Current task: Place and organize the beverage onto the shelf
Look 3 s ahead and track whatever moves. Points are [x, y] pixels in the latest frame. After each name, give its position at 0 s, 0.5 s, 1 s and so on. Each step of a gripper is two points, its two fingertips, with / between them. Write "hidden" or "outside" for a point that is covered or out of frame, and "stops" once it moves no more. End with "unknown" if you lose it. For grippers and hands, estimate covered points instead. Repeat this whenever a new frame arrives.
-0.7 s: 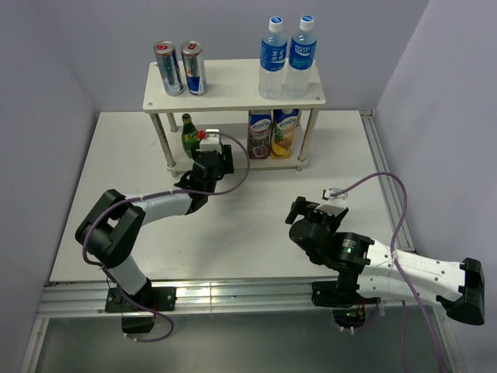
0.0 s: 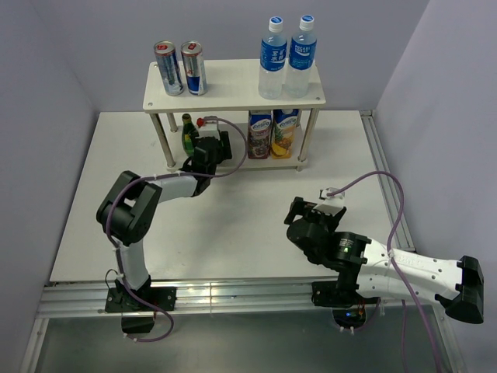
robot's left gripper: [208, 143]/[227, 142] [206, 139]/[230, 138] [204, 149]/[229, 149] [191, 174]/[221, 174] [149, 155]/[184, 153] [148, 161]/[183, 161] [146, 157]/[180, 156]
robot's right gripper: [293, 204]/[321, 209] [293, 203]/[321, 209] [293, 203]/[321, 209] [282, 190]/[312, 191] [302, 163]/[335, 161] [309, 167]/[341, 162] [307, 167]/[339, 161]

